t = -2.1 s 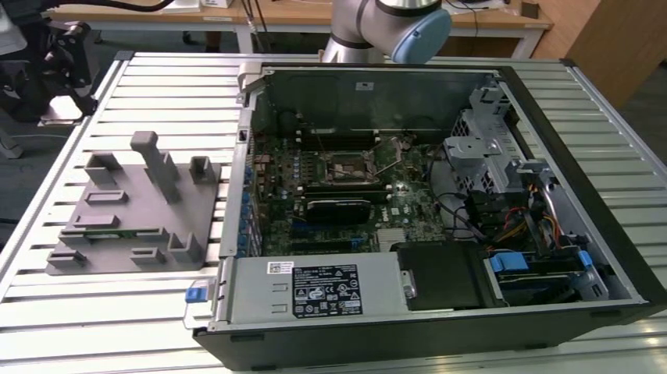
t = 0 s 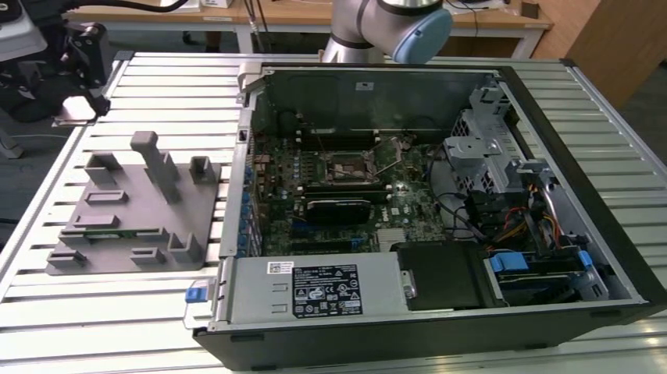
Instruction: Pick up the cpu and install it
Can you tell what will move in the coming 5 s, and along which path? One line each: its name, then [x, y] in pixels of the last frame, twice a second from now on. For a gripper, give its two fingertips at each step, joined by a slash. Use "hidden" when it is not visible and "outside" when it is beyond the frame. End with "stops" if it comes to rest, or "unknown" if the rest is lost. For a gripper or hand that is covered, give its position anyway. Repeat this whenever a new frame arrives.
silver CPU chip: [75, 110] [81, 110] [87, 110] [93, 110] [99, 110] [105, 110] [110, 110] [117, 110] [124, 110] [131, 110] [137, 110]
gripper: [105, 119]/[67, 120] [110, 119]/[71, 120] [114, 119]/[76, 120] [120, 119]/[81, 120] [125, 119]/[87, 120] [130, 119]/[92, 120] [137, 119]/[99, 121] [143, 119]/[106, 121] [149, 119]/[112, 121] [156, 119]/[118, 121] [162, 119]/[125, 121]

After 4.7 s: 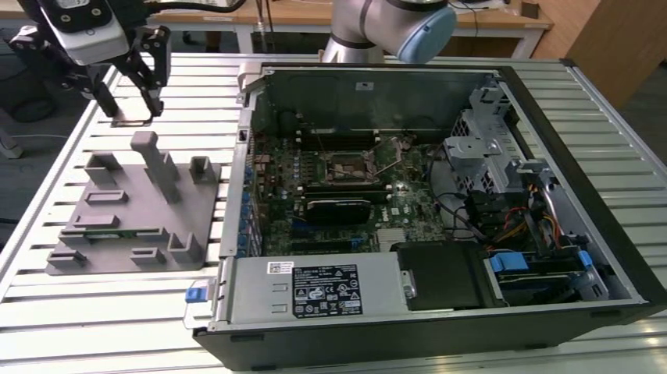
silver CPU chip: [133, 110] [139, 110] [144, 110] [150, 111] [156, 111] [162, 111] [168, 111] [174, 111] [179, 111] [184, 111] [189, 111]
gripper: [158, 119]/[121, 121] [164, 119]/[127, 121] [169, 120]/[132, 121] [175, 120]/[138, 121] [181, 120]/[144, 121] [187, 120]/[150, 121] [192, 120]/[156, 121] [198, 120]/[161, 121] [203, 120]/[167, 121] [208, 120]/[172, 121] [213, 120]/[176, 121]

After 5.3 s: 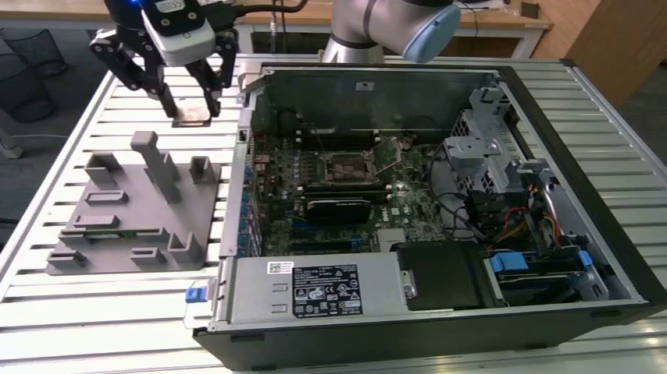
silver CPU chip: [192, 111] [197, 111] [204, 111] [212, 111] [219, 111] [225, 111] [232, 111] [239, 111] [246, 109] [254, 107] [263, 105]
gripper: [215, 120]/[179, 121] [219, 120]/[183, 121] [226, 120]/[190, 121] [234, 120]/[198, 121] [240, 120]/[205, 121] [247, 120]/[211, 121] [254, 119]/[219, 120] [261, 119]/[226, 120] [267, 118]/[232, 119] [273, 114]/[239, 115] [282, 112]/[248, 113]

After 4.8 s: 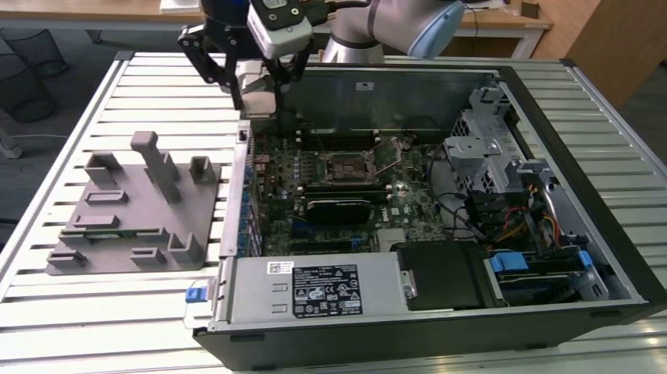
silver CPU chip: [258, 105] [270, 105] [282, 104] [294, 104] [304, 104] [313, 103] [320, 103] [324, 103] [328, 103] [332, 103] [333, 103]
gripper: [278, 112]/[244, 113] [289, 111]/[255, 112] [300, 111]/[267, 112] [312, 111]/[279, 112] [321, 111]/[289, 111] [329, 110]/[297, 111] [337, 110]/[305, 111] [345, 110]/[312, 111] stops

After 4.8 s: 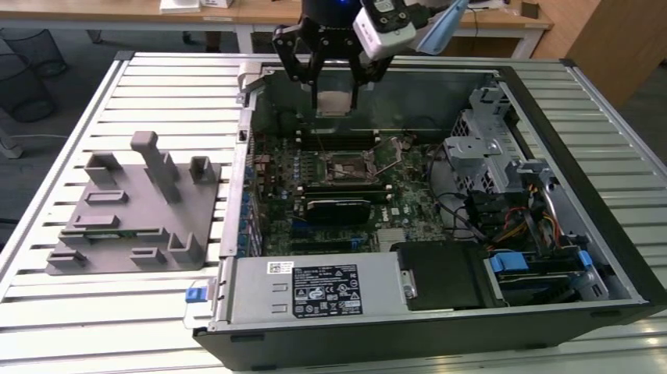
gripper: [349, 111]/[317, 111] [350, 113]/[318, 111] [350, 115]/[318, 111] [350, 117]/[319, 111] [351, 118]/[320, 111] [351, 120]/[320, 112] [350, 122]/[321, 112] stops

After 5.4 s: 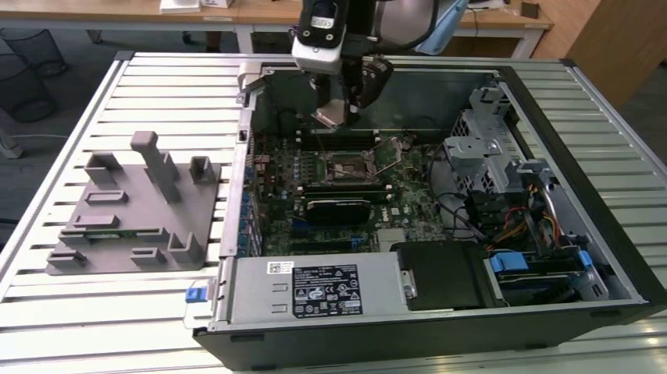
gripper: [348, 129]/[325, 113] [347, 131]/[326, 115] [346, 134]/[327, 116] [345, 136]/[329, 117] [344, 138]/[330, 118] [342, 139]/[331, 119] [341, 140]/[332, 120] [340, 141]/[333, 121] [340, 141]/[334, 120] [344, 140]/[338, 119] [349, 138]/[343, 118]

